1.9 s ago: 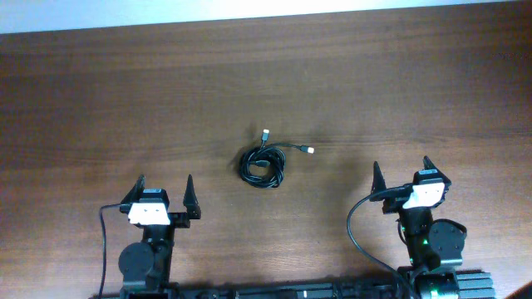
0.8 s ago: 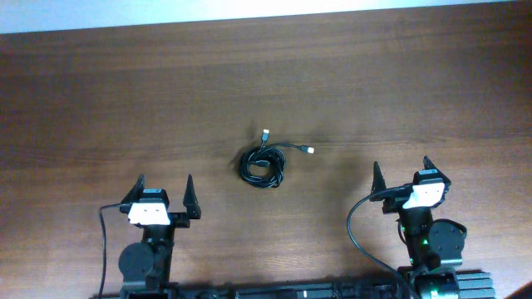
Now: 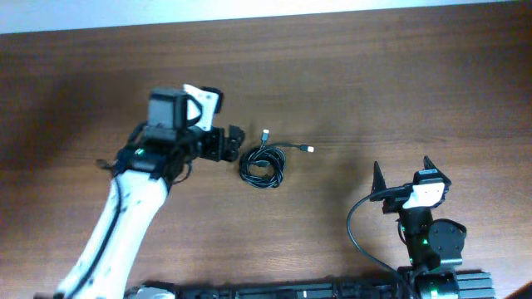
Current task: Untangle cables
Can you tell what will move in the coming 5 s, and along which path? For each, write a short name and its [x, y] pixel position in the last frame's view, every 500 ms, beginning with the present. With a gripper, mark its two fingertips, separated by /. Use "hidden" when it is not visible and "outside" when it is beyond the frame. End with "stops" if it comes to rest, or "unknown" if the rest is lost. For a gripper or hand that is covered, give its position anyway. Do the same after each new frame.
black cable bundle: [265, 164] [266, 164] [264, 162] [234, 144] [239, 144] [258, 160] [264, 157] [260, 154] [251, 153] [250, 151] [266, 158]
robot's left gripper: [205, 127]/[242, 135] [243, 146]/[253, 150] [238, 155]/[238, 155] [210, 137]/[210, 137] [216, 139]/[216, 139] [239, 152]/[239, 152] [259, 144]/[259, 144] [226, 131]/[226, 131] [238, 139]/[238, 139] [240, 138]/[240, 138] [270, 149]/[270, 149]
robot's right gripper: [377, 163]/[422, 157] [377, 163]/[421, 157] [377, 163]/[422, 157] [350, 177]/[379, 164] [307, 166]/[318, 149] [251, 176]/[253, 172] [260, 177]/[262, 175] [264, 183]/[276, 170] [255, 173]/[263, 164] [254, 178]/[254, 178] [260, 163]/[269, 157]

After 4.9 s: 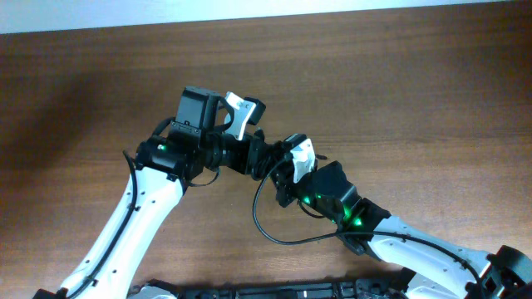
black cable bundle: [267, 158] [262, 160] [257, 163] [261, 157] [271, 150] [262, 148] [251, 149] [249, 151] [249, 152] [252, 153] [254, 155]
robot's left gripper: [272, 151]/[272, 151] [222, 133]/[222, 133] [229, 147]/[229, 147] [236, 152]/[247, 148] [221, 157]/[245, 143] [251, 153]/[259, 150] [210, 142]/[213, 141] [237, 148]/[240, 149] [234, 150]/[237, 151] [235, 148]/[238, 149] [242, 150]/[244, 151]
robot's right gripper: [262, 162]/[264, 161] [256, 187]/[285, 167] [264, 181]/[290, 186] [265, 168]/[266, 168] [279, 153]/[279, 154] [270, 160]/[271, 160] [254, 157]/[279, 158] [266, 172]/[268, 170] [263, 186]/[263, 186] [255, 176]/[255, 176] [257, 193]/[280, 173]

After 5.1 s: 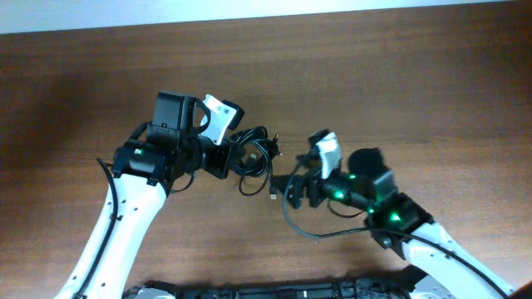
black cable bundle: [254, 156] [254, 156] [254, 156] [241, 167] [250, 162] [258, 157] [263, 154] [254, 152] [238, 125] [243, 119] [252, 116]
robot's left gripper: [241, 150]/[244, 151] [241, 150]/[244, 152] [241, 150]/[244, 152] [229, 159]/[231, 161] [254, 180]/[256, 183] [208, 139]/[242, 148] [237, 152]/[253, 153] [251, 159]/[251, 159] [218, 128]/[218, 127] [233, 130]/[234, 130] [241, 123]/[242, 123]
robot's right gripper: [273, 176]/[298, 156] [289, 163]/[315, 147] [289, 163]/[315, 147] [288, 163]/[314, 147] [266, 195]/[268, 181] [268, 163]/[269, 162] [273, 147]/[273, 147] [272, 149]/[276, 147] [244, 149]/[258, 140] [239, 144]/[239, 144] [248, 138]/[248, 138]

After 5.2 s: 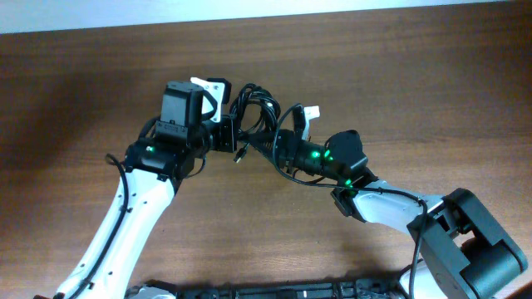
black cable bundle: [254, 113] [230, 111] [239, 112] [233, 114] [253, 125] [258, 133] [265, 146] [268, 152] [258, 143] [252, 133] [235, 121]
robot's left gripper: [235, 123]/[236, 123] [213, 115]/[214, 115] [213, 121]/[213, 121] [213, 117]/[213, 117] [256, 138]/[256, 138] [253, 141]/[254, 141] [254, 142]/[255, 142] [263, 158]/[263, 158] [228, 142]/[228, 143] [233, 142]/[235, 147] [231, 145]/[251, 137]
robot's right gripper: [250, 138]/[250, 138] [238, 115]/[238, 115] [263, 105]/[298, 98] [238, 152]/[238, 151] [253, 124]/[268, 119] [258, 121]/[272, 117] [255, 113]/[264, 113] [303, 64]/[306, 68] [275, 131]/[290, 114] [257, 135]/[258, 134] [259, 128]/[261, 129]

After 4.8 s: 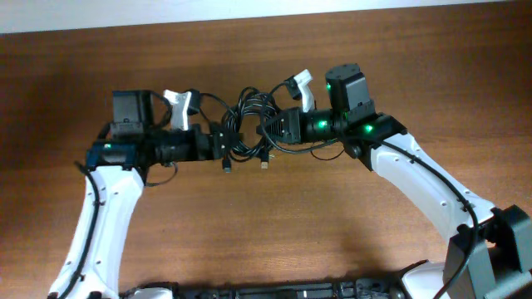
black cable bundle: [249, 125] [207, 111] [230, 139] [254, 154] [244, 154] [241, 153] [250, 152] [271, 118] [261, 124] [229, 125] [243, 116]
robot's left gripper: [214, 141]/[239, 137] [200, 128]/[204, 125] [228, 148]/[231, 150] [247, 159]/[250, 161] [223, 159]/[226, 159] [230, 157]/[233, 158] [230, 163]/[233, 165] [221, 151]/[243, 120] [252, 142]/[256, 123] [221, 129]/[223, 129] [231, 106]/[232, 105]
robot's right gripper: [258, 130]/[260, 130] [280, 116]/[295, 119] [257, 130]/[260, 116] [254, 112]/[262, 101] [285, 128]/[303, 119] [234, 155]/[257, 146] [249, 155]/[250, 154] [275, 114]/[275, 114] [264, 125]/[264, 125] [273, 164]/[289, 147] [261, 144]/[280, 114]

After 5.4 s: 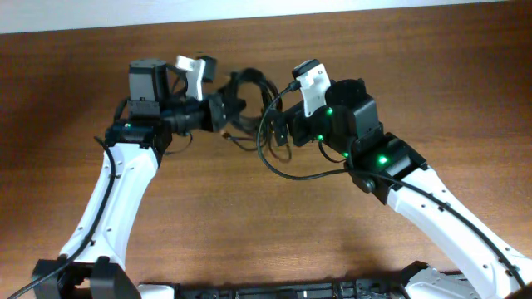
black cable bundle: [254, 110] [247, 109] [256, 110] [269, 124] [265, 141] [271, 152] [278, 151] [255, 145] [239, 147] [257, 150] [283, 149]
robot's left gripper: [241, 102]/[242, 102] [236, 105]/[237, 104] [233, 103]/[234, 103] [278, 124]/[279, 125] [243, 137]/[244, 138] [264, 150]/[264, 152] [265, 152]/[265, 154] [268, 162]/[268, 163] [228, 157]/[229, 158] [230, 162]/[231, 163] [209, 137]/[237, 151]
robot's right gripper: [263, 111]/[300, 88] [246, 143]/[269, 124] [259, 162]/[259, 162] [280, 140]/[280, 140] [300, 117]/[316, 100] [277, 113]/[285, 88] [265, 121]/[274, 106] [338, 87]/[373, 86] [260, 104]/[280, 125] [238, 123]/[238, 123] [262, 113]/[262, 113]

